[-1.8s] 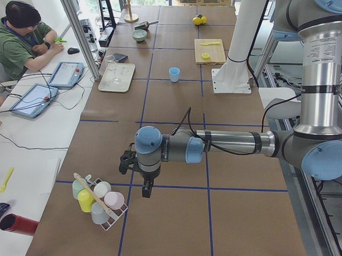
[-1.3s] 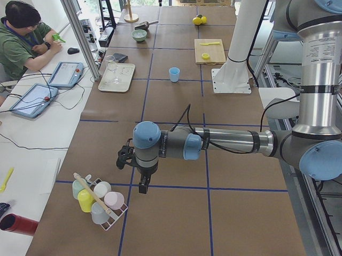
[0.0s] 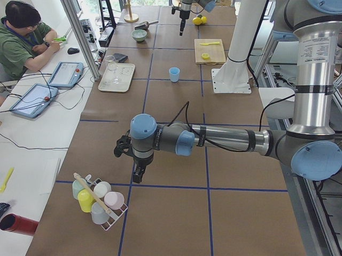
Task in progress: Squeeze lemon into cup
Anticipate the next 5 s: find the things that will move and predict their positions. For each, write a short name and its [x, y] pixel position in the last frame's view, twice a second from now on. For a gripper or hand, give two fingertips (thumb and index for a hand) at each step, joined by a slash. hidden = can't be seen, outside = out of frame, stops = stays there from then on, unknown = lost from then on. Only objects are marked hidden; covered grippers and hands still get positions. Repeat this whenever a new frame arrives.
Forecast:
robot's left gripper: [139, 180]/[147, 163] [139, 179]/[146, 162] [138, 179]/[146, 162] [138, 179]/[146, 161] [137, 178]/[145, 160] [138, 174]/[146, 157] stops
robot's right gripper: [181, 36]/[181, 32] [196, 48]/[195, 42] [200, 57]/[199, 51] [201, 58]/[200, 51] [202, 58]/[201, 52] [203, 59]/[202, 52] stops

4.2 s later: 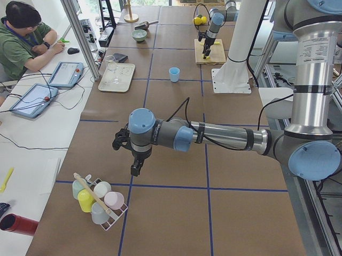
yellow lemon slice: [205, 55] [205, 55] [205, 55] [205, 55] [205, 55] [203, 54] [201, 52] [198, 50] [189, 49] [180, 55] [172, 62]
hand on the left: [33, 47]/[32, 50] [33, 47]/[32, 50] [33, 47]/[32, 51] [34, 47]/[33, 51] [35, 47]/[34, 51] outside outside outside [43, 39]/[44, 43] [47, 43]/[48, 47] [51, 47]/[52, 51]
hand on the right: [60, 42]/[65, 44] [59, 41]/[64, 43] [56, 39]/[60, 41] [47, 33]/[52, 36] [38, 28]/[44, 31] [32, 25]/[38, 28] [28, 24]/[34, 28] [25, 24]/[30, 27] [24, 26]/[30, 29] [19, 28]/[21, 28] [16, 29]/[13, 28]
robot's right gripper: [204, 59]/[203, 54] [205, 59]/[204, 53] [206, 59]/[204, 53] [206, 60]/[205, 53] [206, 60]/[205, 54] [205, 59]/[204, 55] [203, 57]/[203, 53] [200, 54]/[199, 51] [191, 53]/[191, 51] [179, 59]/[180, 57] [173, 67]/[174, 65]

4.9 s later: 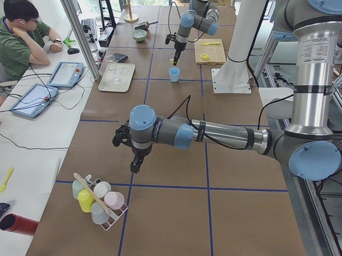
yellow lemon slice: [173, 61] [172, 65] [170, 68] [171, 69] [172, 68] hidden hidden hidden hidden hidden hidden
hand on the right: [15, 29]/[13, 28] [16, 30]/[13, 28] [17, 31]/[14, 29] [33, 33]/[34, 32] [55, 35]/[60, 37] [56, 36]/[61, 39] [56, 38]/[61, 42] stops
robot's left gripper: [137, 170]/[146, 153] [137, 170]/[146, 153] [137, 170]/[146, 153] [137, 170]/[146, 153] [137, 170]/[146, 153] [137, 170]/[146, 153] [136, 165]/[143, 149] [142, 149]/[147, 134] [150, 131]/[151, 117] [155, 134]/[156, 121] [156, 142]/[158, 129]
robot's right gripper: [174, 66]/[175, 63] [171, 72]/[172, 69] [171, 73]/[172, 71] [173, 72]/[174, 69] [173, 72]/[174, 69] [171, 72]/[174, 66] [169, 65]/[172, 59] [168, 48]/[170, 42] [163, 34]/[164, 28] [160, 19]/[160, 14] [160, 15]/[160, 10]

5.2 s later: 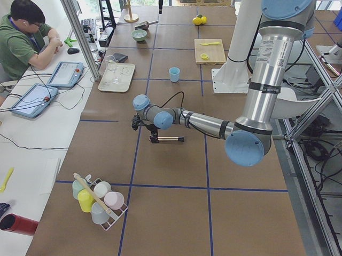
metal muddler with black tip: [167, 139] [167, 139] [167, 139] [167, 139] [167, 139] [162, 132] [155, 123] [140, 100] [139, 81] [143, 65] [147, 51]
robot's left gripper: [158, 142]/[159, 130] [159, 143]/[161, 131] [159, 145]/[161, 133] [159, 146]/[161, 134] [160, 145]/[161, 136] [160, 141]/[160, 137] [149, 126]/[150, 122] [131, 100]/[132, 98] [130, 76]/[132, 74] [136, 59]/[138, 56] [141, 47]/[144, 45]
robot's right gripper: [160, 14]/[160, 10] [160, 14]/[160, 10] [160, 14]/[161, 10] [160, 14]/[161, 10] [160, 14]/[160, 10] [160, 14]/[160, 10] [160, 14]/[161, 10] [161, 15]/[161, 11] [161, 16]/[161, 12] [160, 15]/[161, 11] [159, 6]/[159, 2]

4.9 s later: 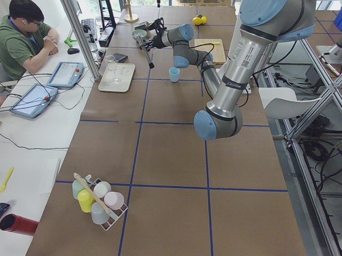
metal muddler with black tip: [146, 52] [152, 50] [159, 48] [164, 49] [167, 52] [169, 55] [172, 59] [173, 62] [174, 63] [175, 60] [174, 59]
robot's left gripper: [140, 48]/[143, 46] [146, 40]/[148, 37] [153, 39]/[155, 36] [162, 49]/[164, 46] [163, 50]/[165, 48] [165, 52]/[167, 50] [168, 56]/[170, 54] [170, 59]/[172, 57] [171, 61]/[173, 59] [171, 58]/[173, 56] [171, 47]/[173, 45]
robot's right gripper: [159, 8]/[159, 4] [163, 1]/outside outside stops

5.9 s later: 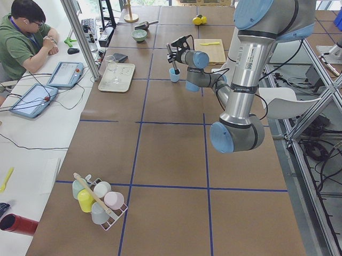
metal muddler with black tip: [173, 59] [169, 76] [168, 91] [169, 104] [169, 117] [167, 123] [167, 126] [168, 129] [168, 130] stops
robot's left gripper: [167, 54]/[171, 52] [164, 72]/[168, 70] [158, 92]/[161, 88] [161, 108]/[162, 104] [162, 120]/[163, 117] [160, 126]/[161, 123] [162, 128]/[163, 125] [161, 132]/[162, 129] [161, 134]/[162, 131] [159, 134]/[162, 125] [152, 117]/[154, 107]

